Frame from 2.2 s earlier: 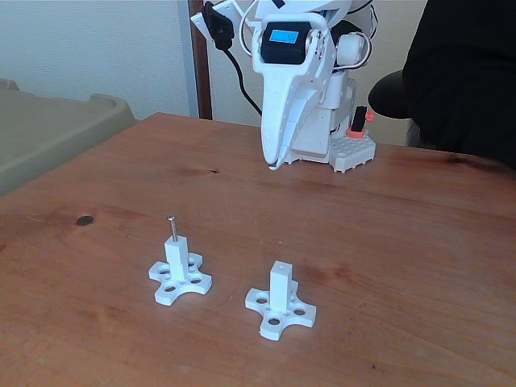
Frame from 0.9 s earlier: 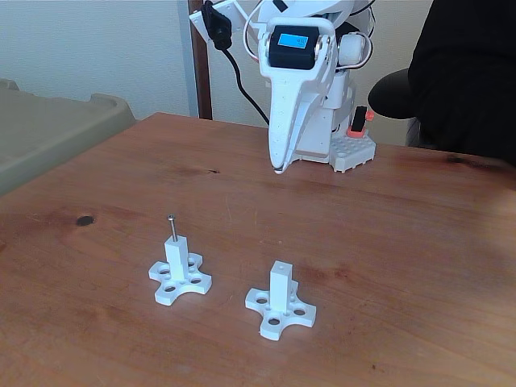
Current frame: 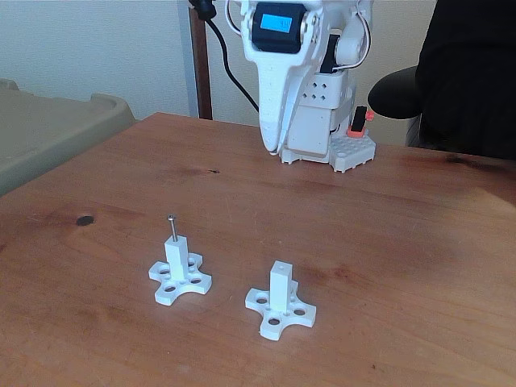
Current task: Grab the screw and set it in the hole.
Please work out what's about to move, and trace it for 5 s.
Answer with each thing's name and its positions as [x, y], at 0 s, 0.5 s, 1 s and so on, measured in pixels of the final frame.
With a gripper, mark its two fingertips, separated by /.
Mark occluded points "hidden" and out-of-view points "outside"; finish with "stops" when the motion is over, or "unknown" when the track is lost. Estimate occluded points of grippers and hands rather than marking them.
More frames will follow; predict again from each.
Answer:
gripper: [272, 155]/[272, 155] [263, 142]/[263, 142] [239, 154]/[238, 154] [205, 163]/[199, 165] [182, 178]/[174, 180] [181, 191]/[169, 195] [176, 206]/[164, 211] [174, 201]/[158, 207] [175, 208]/[159, 216] [177, 208]/[162, 215] [178, 214]/[163, 222]

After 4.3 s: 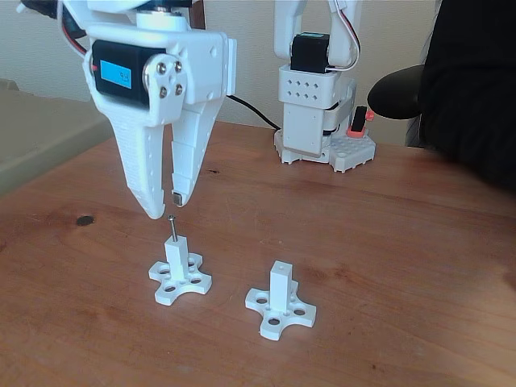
gripper: [175, 209]/[159, 217] [177, 211]/[161, 218] [181, 215]/[166, 223] [179, 224]/[164, 232] [178, 226]/[162, 234] [176, 231]/[160, 240] [176, 233]/[166, 239] [170, 233]/[168, 234] [174, 235]/[172, 236] [177, 236]/[175, 238] [177, 231]/[175, 232]

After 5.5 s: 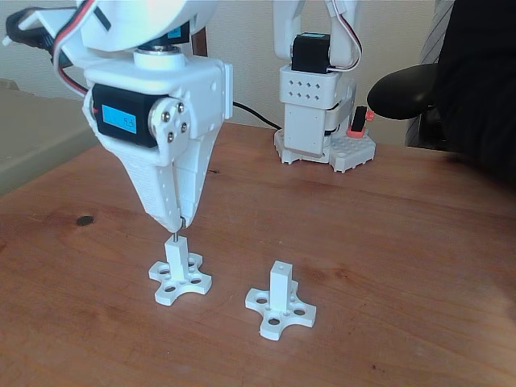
silver screw: [176, 230] [210, 225] [244, 219] [272, 217] [277, 228] [282, 239] [285, 247] [283, 250] [282, 253] stops
gripper: [178, 230]/[176, 231] [154, 216]/[152, 217] [218, 217]/[217, 218] [278, 215]/[277, 216] [287, 236]/[286, 238] [294, 240]/[293, 241] [294, 247]/[293, 248] [292, 253]/[291, 254] stops

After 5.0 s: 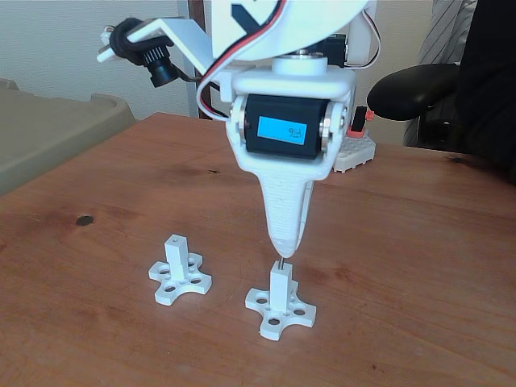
gripper: [292, 256]/[291, 257] [293, 252]/[292, 254] [293, 253]/[292, 254] [288, 255]/[287, 256] [287, 259]/[287, 260] [288, 261]/[286, 265] [281, 258]/[275, 268] [247, 235]/[244, 239] [245, 182]/[245, 182] [272, 186]/[272, 186] [271, 179]/[271, 179]

